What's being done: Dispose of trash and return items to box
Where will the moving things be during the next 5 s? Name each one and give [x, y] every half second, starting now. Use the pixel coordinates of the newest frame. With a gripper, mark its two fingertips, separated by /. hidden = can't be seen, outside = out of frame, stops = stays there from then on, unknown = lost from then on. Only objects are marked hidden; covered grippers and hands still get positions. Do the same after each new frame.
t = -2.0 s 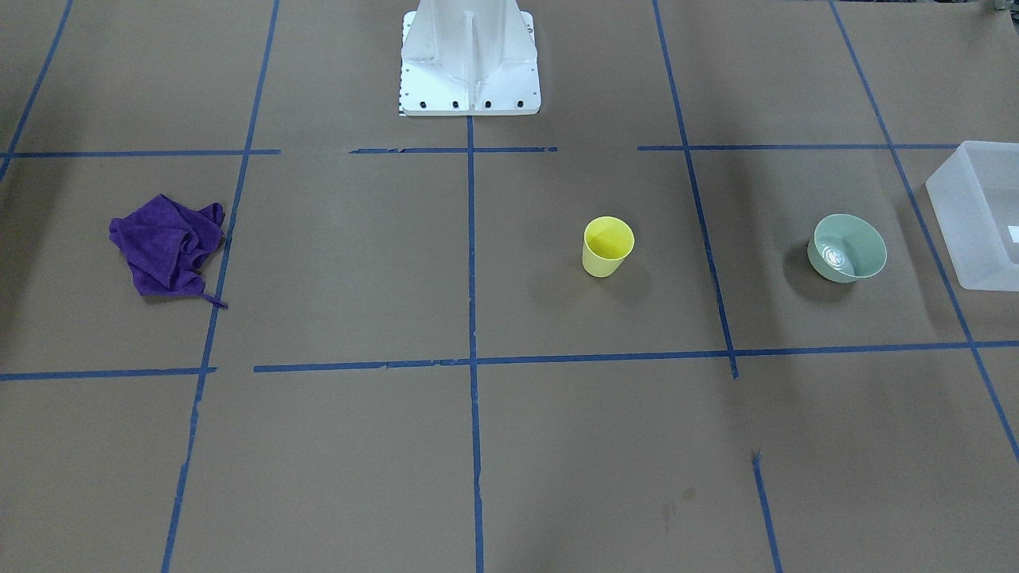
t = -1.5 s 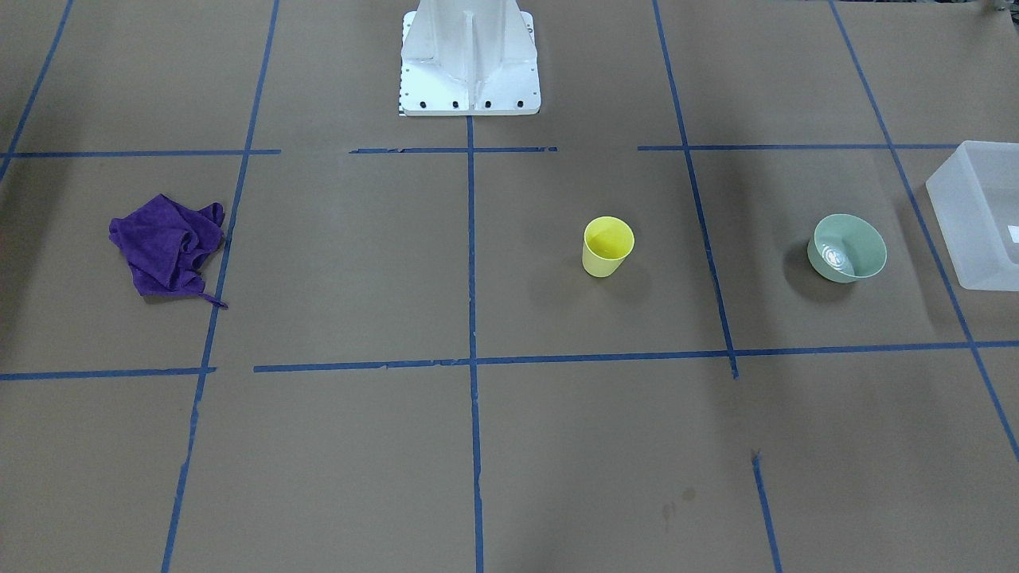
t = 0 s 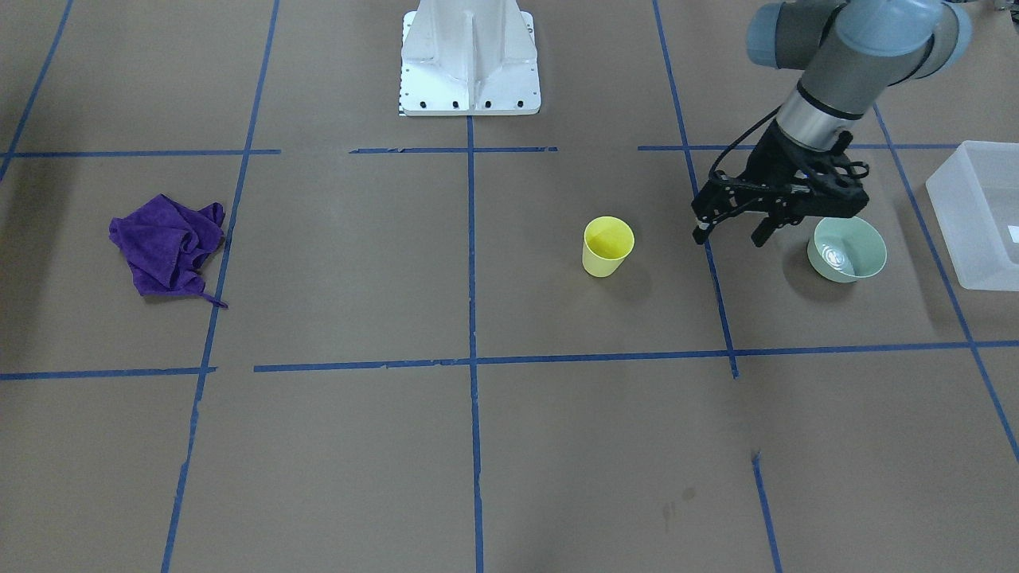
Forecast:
yellow cup: [607, 247] [607, 247] [607, 247] [607, 247] [631, 244] [656, 242] [709, 242] [833, 249] [932, 255] [990, 258] hidden
robot's left gripper: [751, 247]/[697, 244] [691, 250]/[640, 250] [659, 245]/[609, 244] [642, 242]/[599, 242] [616, 243]/[614, 243] [645, 238]/[643, 238] [728, 245]/[725, 245] [870, 254]/[867, 254] [980, 253]/[976, 253] outside outside
robot's right gripper: outside outside outside outside outside outside outside [117, 244]/[59, 244] [145, 239]/[88, 238] [135, 240]/[90, 239] [119, 238]/[114, 238]

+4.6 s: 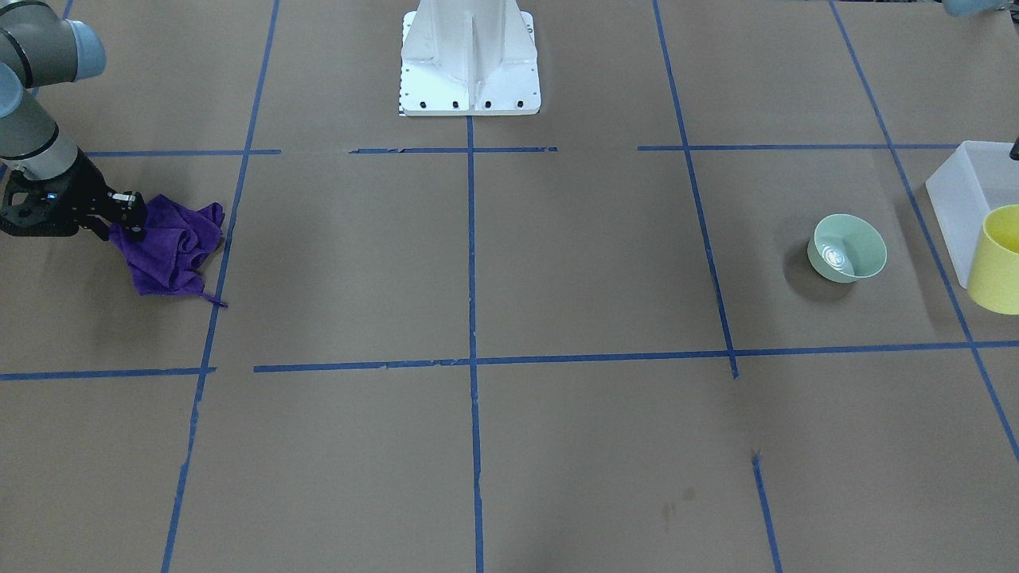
yellow cup: [1005, 259] hidden hidden hidden hidden hidden [1014, 205] [1008, 206] [1002, 207] stops
purple cloth: [167, 247] [143, 236] [119, 226] hidden hidden hidden hidden hidden hidden hidden hidden
robot's left gripper: outside outside outside outside outside outside outside outside [1016, 211]/[1015, 211] [1017, 212]/[1013, 211] outside/[1003, 208]
robot's right gripper: [132, 240]/[95, 240] [117, 234]/[114, 234] [89, 206]/[85, 206] [47, 166]/[42, 166] outside outside outside outside outside outside outside

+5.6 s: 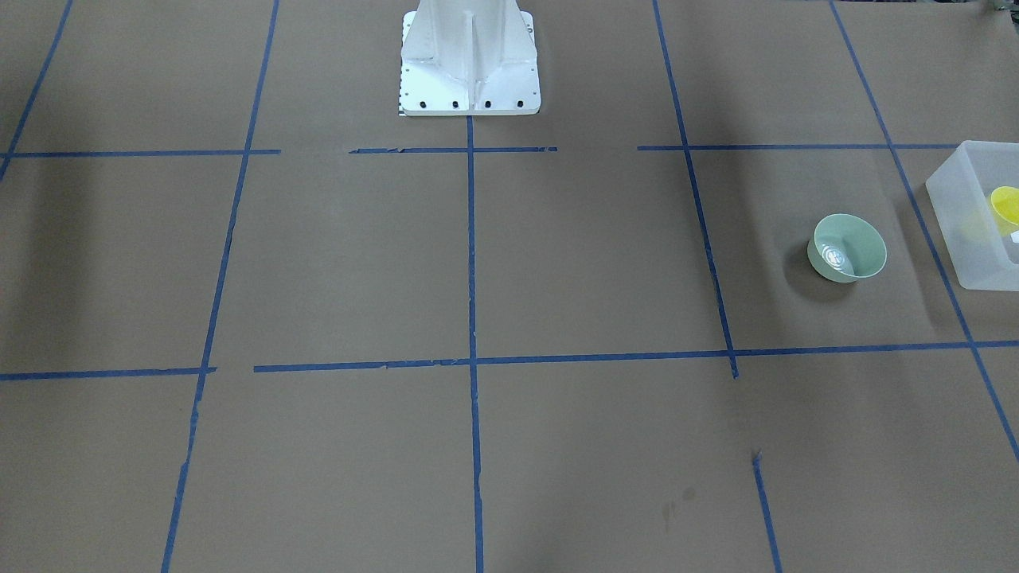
pale green bowl: [847, 248] [847, 248] [847, 248] [847, 248] [847, 248] [840, 244] [833, 239] [877, 224] [917, 212] hidden hidden
robot's left gripper: outside outside [1011, 211]/[954, 201] [923, 220]/[873, 213] [892, 234]/[849, 230] [883, 250]/[844, 246] [855, 245]/[854, 245] [872, 213]/[871, 213] [962, 224]/[961, 223] outside outside

